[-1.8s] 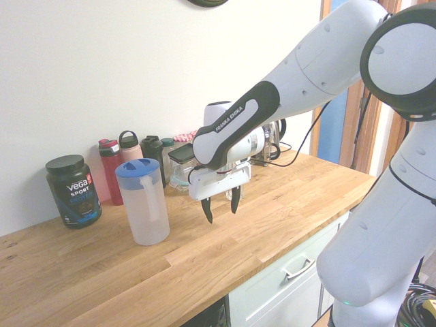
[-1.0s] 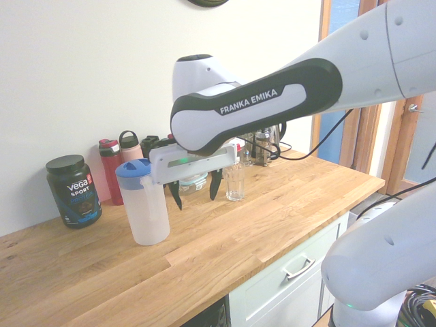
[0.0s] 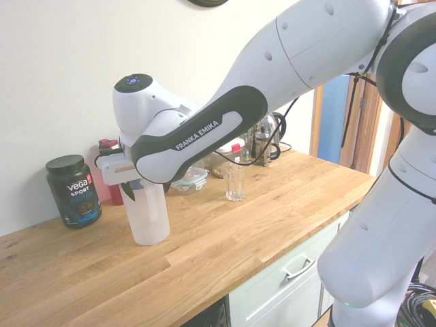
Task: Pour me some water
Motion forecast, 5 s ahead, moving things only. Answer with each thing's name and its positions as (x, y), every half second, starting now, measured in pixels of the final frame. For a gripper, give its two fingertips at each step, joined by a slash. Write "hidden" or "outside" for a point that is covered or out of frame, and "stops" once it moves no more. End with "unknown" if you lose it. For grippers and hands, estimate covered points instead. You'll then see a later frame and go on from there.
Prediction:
translucent pitcher with blue lid: (144, 202) (144, 201) (145, 201) (153, 200) (188, 196) (223, 191) (252, 185) (264, 171) (276, 158) (278, 154) (274, 154)
robot gripper: (134, 201)/(163, 192) (140, 201)/(162, 195) (145, 202)/(160, 197) (158, 200)/(166, 197) (197, 191)/(205, 187) (236, 181)/(243, 178) (268, 171)/(274, 168) (280, 158)/(285, 155) (292, 145)/(296, 142) (290, 139)/(293, 136) (282, 139)/(284, 136)

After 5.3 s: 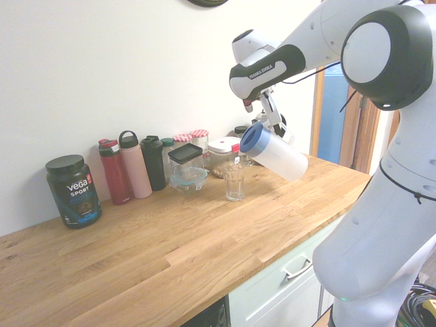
translucent pitcher with blue lid: (274, 151) (272, 154) (268, 154) (277, 145) (277, 157) (251, 161) (204, 176) (169, 193) (152, 205) (144, 211) (139, 215)
robot gripper: (281, 138)/(284, 135) (278, 141)/(281, 138) (276, 142)/(280, 139) (291, 129)/(294, 126) (295, 145)/(298, 142) (272, 154)/(277, 152) (222, 171)/(230, 168) (181, 192)/(189, 188) (158, 205)/(167, 201) (149, 208)/(158, 204) (144, 210)/(154, 206)

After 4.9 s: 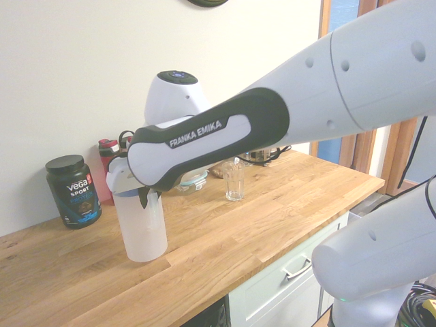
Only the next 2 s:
robot gripper: (144, 209)/(154, 205) (144, 213)/(153, 209) (146, 213)/(156, 209) (147, 213)/(164, 207) (147, 213)/(170, 205)

